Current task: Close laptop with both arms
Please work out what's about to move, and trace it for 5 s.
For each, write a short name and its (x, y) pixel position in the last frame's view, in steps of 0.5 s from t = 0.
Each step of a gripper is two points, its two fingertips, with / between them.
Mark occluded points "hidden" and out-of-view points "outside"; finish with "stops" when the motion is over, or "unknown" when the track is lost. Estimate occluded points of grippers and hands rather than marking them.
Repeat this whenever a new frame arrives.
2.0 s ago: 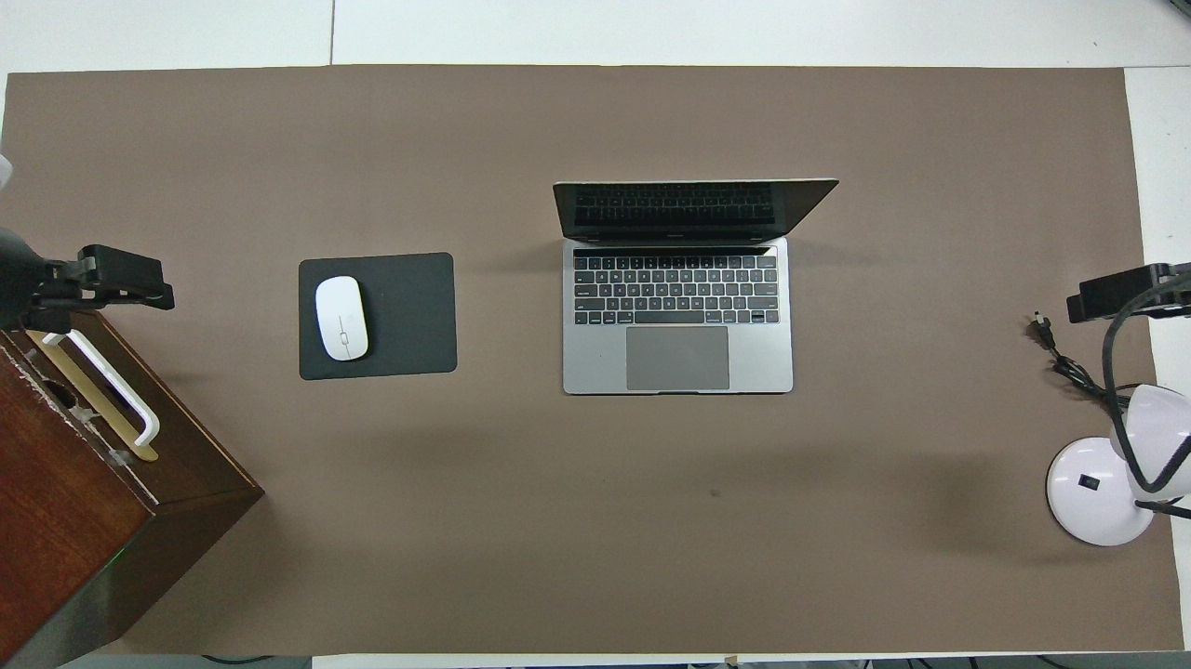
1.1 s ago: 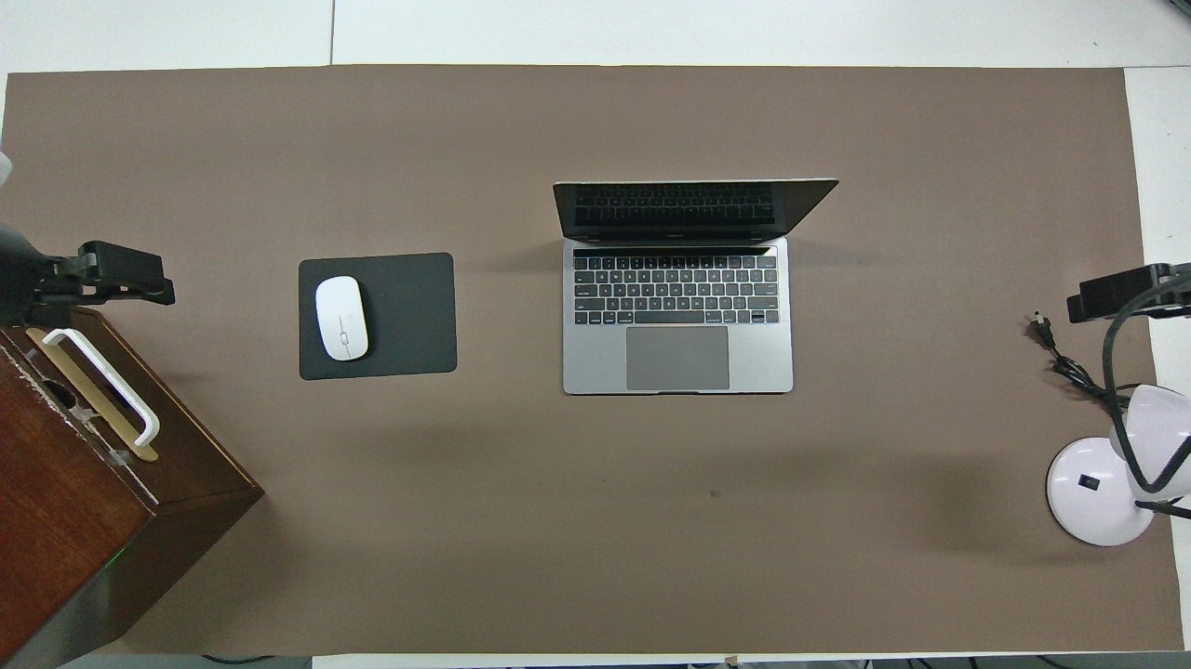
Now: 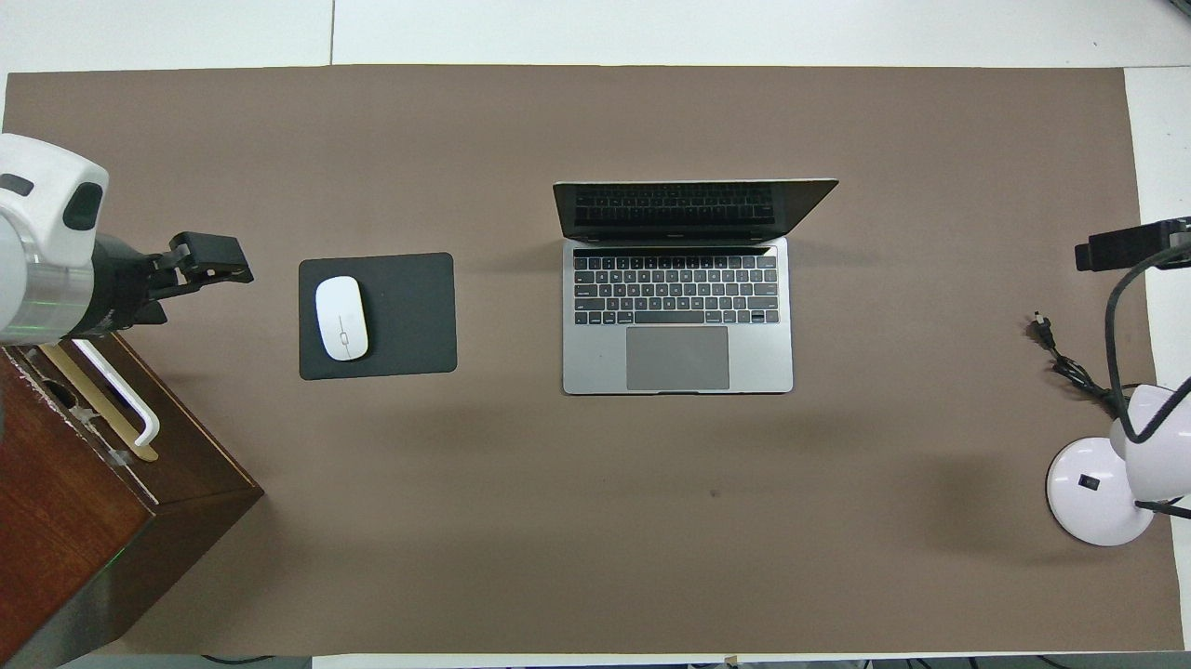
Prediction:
robot's left gripper: (237, 271)/(155, 310) (317, 260)/(264, 329) (382, 266)/(360, 350) (445, 275)/(454, 359) (491, 291)/(507, 323) (545, 314)/(546, 315) (553, 330)/(554, 331) (557, 339)/(558, 339) (575, 346)/(575, 347) (582, 353)/(582, 353) (584, 355)/(584, 356)
robot's right gripper: outside/(1087, 258) (1141, 201)/(1054, 208) (1058, 172)/(1049, 173) (1022, 118)/(1021, 118) (945, 87)/(944, 87) (841, 94)/(840, 94) (770, 100)/(769, 100) (737, 107)/(736, 107) (711, 128)/(710, 128) stops

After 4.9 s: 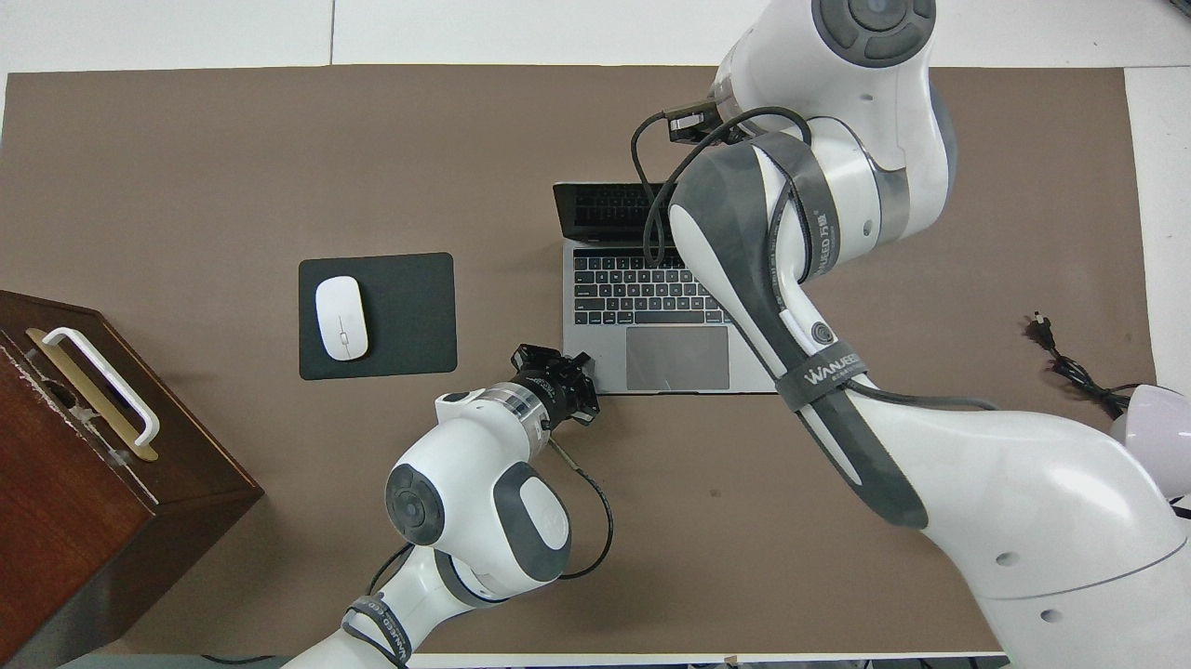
silver laptop: (683, 286) (683, 286) (683, 291) (681, 312) stops
robot's right gripper: (712, 134)/(712, 134) (711, 162)/(710, 162) (711, 193)/(710, 193) (707, 228)/(706, 228) (702, 265)/(701, 264) (703, 284)/(702, 284) (705, 299)/(705, 299) (709, 312)/(708, 312) (714, 326)/(713, 326) (717, 337)/(717, 337) (719, 342)/(719, 342)

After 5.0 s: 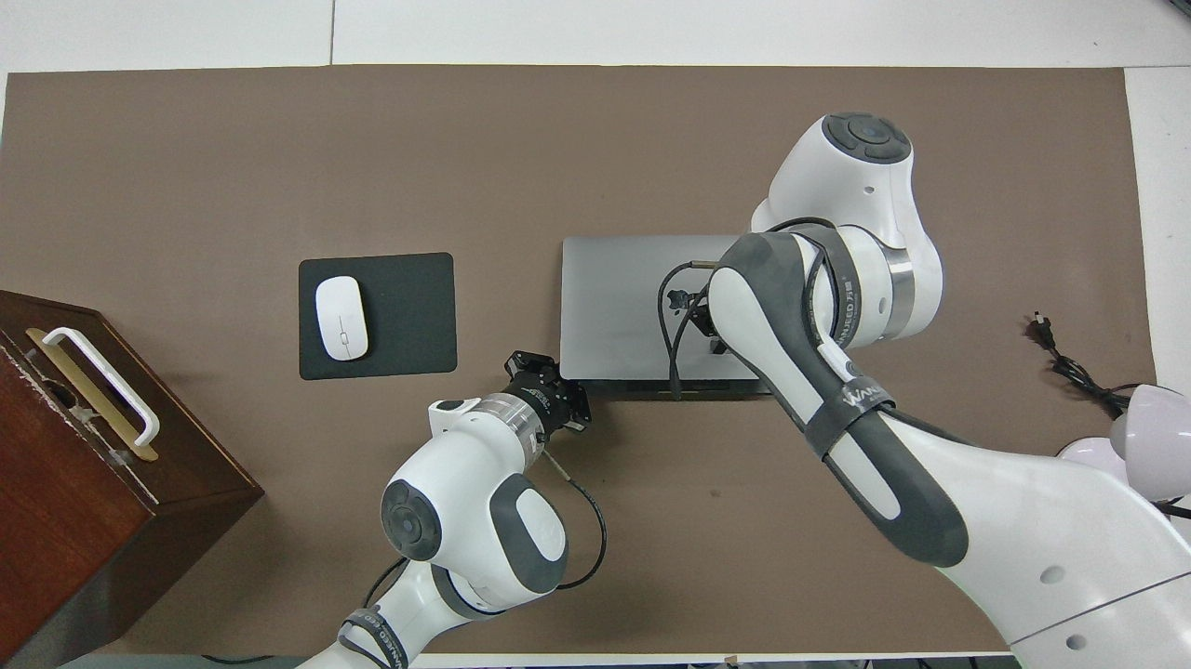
robot's right gripper: (719, 342)/(719, 342) (720, 348)/(720, 348) (721, 351)/(721, 351) (720, 350)/(719, 350) (718, 349)/(718, 349) (719, 345)/(718, 345) (720, 345)/(719, 345) (723, 341)/(722, 340) (726, 340)/(726, 340) (729, 336)/(729, 336) (744, 324)/(743, 324)

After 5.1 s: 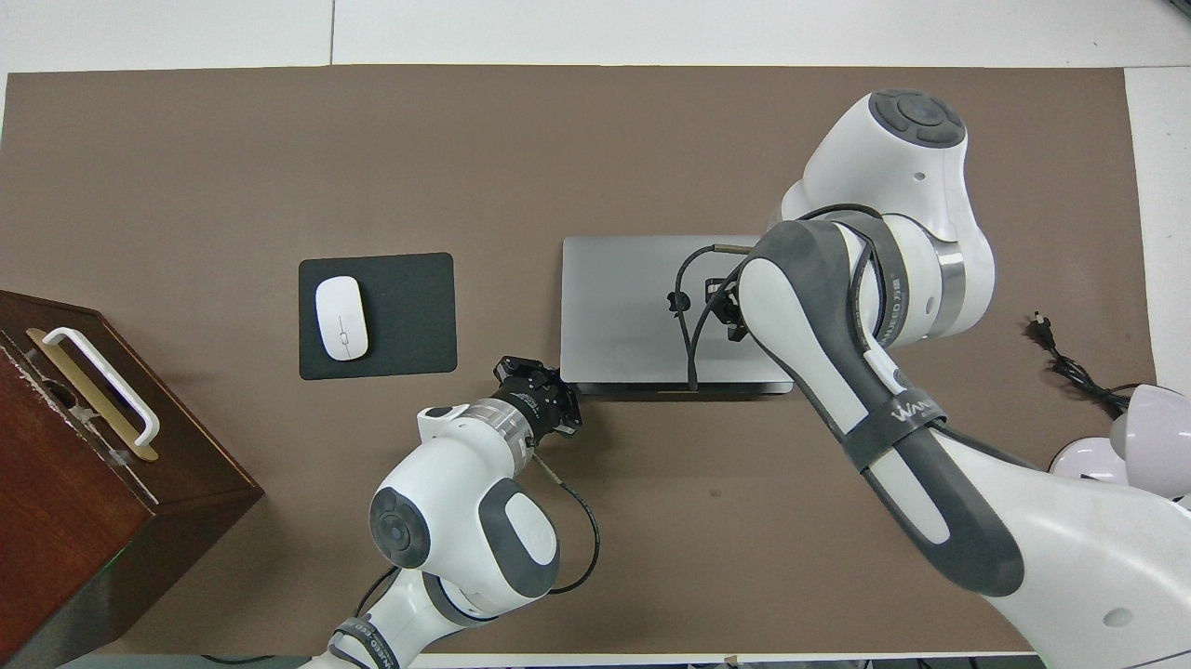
robot's left gripper: (552, 364)/(553, 364) (505, 313)/(505, 313) (432, 254)/(432, 254) (313, 179)/(313, 180) (247, 127)/(248, 128) (216, 107)/(217, 108) (175, 151)/(175, 152) (150, 218)/(130, 234) (176, 233)/(91, 255) (175, 238)/(87, 247) (173, 230)/(84, 239)
robot's right gripper: (747, 322)/(746, 322) (772, 307)/(771, 307) (824, 276)/(824, 275) (904, 249)/(881, 249) (1039, 214)/(961, 216) (1128, 197)/(1030, 196) outside/(1084, 196) outside/(1094, 235) outside/(1112, 241) outside/(1090, 282) outside/(1091, 297)

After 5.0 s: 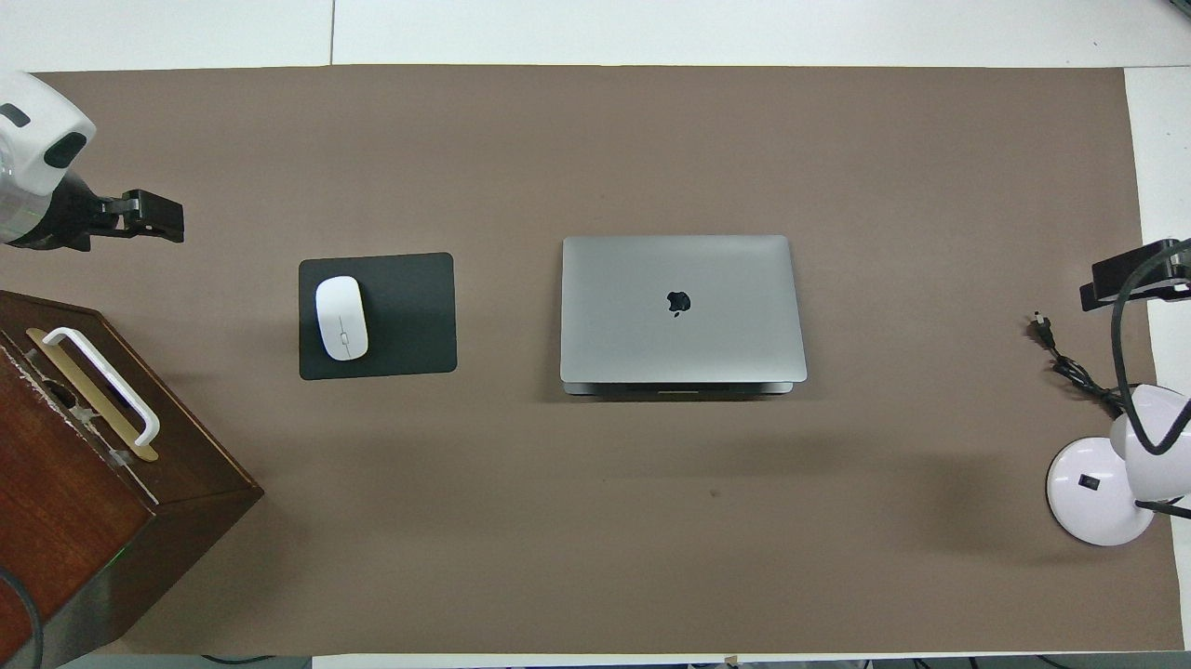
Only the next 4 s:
robot's left gripper: (172, 230)/(84, 239) (155, 264)/(58, 273) (183, 280)/(90, 295) (187, 277)/(95, 295) (129, 267)/(31, 285) (122, 280)/(19, 286) (149, 276)/(45, 286) (166, 278)/(61, 283) (165, 277)/(60, 283)

